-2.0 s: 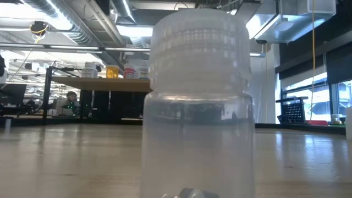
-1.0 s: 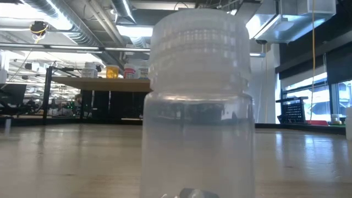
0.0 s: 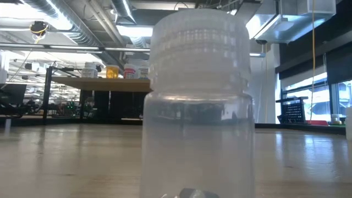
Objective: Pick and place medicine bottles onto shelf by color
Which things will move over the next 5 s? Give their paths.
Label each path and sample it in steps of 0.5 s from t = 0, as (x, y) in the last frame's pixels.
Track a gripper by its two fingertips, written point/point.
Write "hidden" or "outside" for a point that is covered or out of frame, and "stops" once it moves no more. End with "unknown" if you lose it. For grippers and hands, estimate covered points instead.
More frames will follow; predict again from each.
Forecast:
translucent plastic medicine bottle: (199, 109) (199, 109) (199, 109) (199, 109) (199, 109) (199, 109) (199, 109) (198, 109) (191, 110) (161, 107) (131, 67)
robot's right gripper: outside outside outside outside outside outside outside/(99, 4) outside/(97, 54) (198, 102)/(84, 111) (157, 127)/(95, 126) (108, 123)/(81, 122)

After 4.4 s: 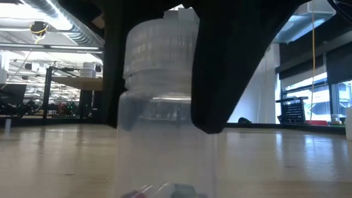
translucent plastic medicine bottle: (167, 114) (137, 75) (107, 36) (90, 12) (142, 6) (152, 22) (154, 44) (151, 58) (153, 67) (152, 68) (162, 70)
robot's right gripper: (162, 127)/(93, 126) (114, 121)/(80, 122) (57, 22)/(68, 67) outside outside (148, 22)/(153, 29) (146, 43)/(152, 48) (143, 59)/(149, 62) (146, 65)/(152, 68) stops

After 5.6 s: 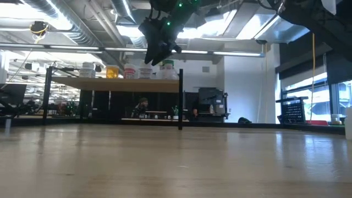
translucent plastic medicine bottle: (168, 75) (167, 92) (166, 110) (179, 123) (197, 127) (206, 127) (208, 127) (208, 127) (202, 127) (195, 127) (177, 118)
robot's right gripper: (145, 63)/(151, 65) (159, 50)/(165, 54) (172, 53)/(174, 57) (173, 39)/(168, 45) (193, 72)/(196, 79) (188, 93)/(202, 97) (193, 106)/(209, 109) (193, 107)/(209, 109) (194, 123)/(211, 125) (187, 128)/(203, 129) (193, 138)/(206, 138)

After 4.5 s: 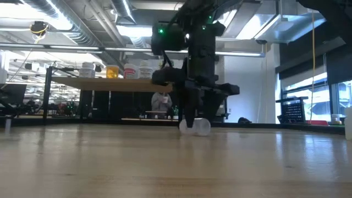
translucent plastic medicine bottle: (195, 127) (177, 118) (160, 108) (146, 101) hidden hidden hidden hidden hidden hidden hidden
robot's right gripper: (187, 128)/(203, 129) (193, 138)/(206, 138) (176, 132)/(185, 134) (134, 98)/(141, 101) (97, 13)/(104, 20) outside/(97, 3) outside outside outside outside outside

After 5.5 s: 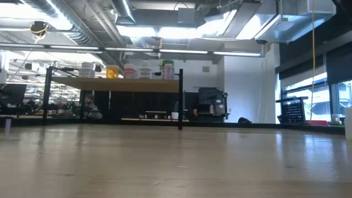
translucent plastic medicine bottle: hidden (101, 15) (92, 44) (87, 52) (83, 61) (79, 68) (79, 68) (78, 68) (76, 68) stops
robot's left gripper: outside (99, 10)/(97, 6) (93, 39)/(93, 37) (77, 54)/(80, 53) (79, 63)/(82, 63) (78, 65)/(82, 65) (78, 65)/(82, 65) (78, 65)/(82, 65) (75, 65)/(79, 65) (73, 65)/(80, 66) (70, 62)/(79, 64)

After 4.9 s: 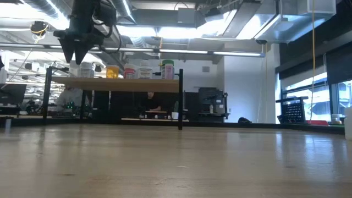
robot's left gripper: (71, 63)/(79, 65) (69, 51)/(78, 51) (74, 25)/(75, 17) (62, 4)/outside outside outside outside outside outside outside outside

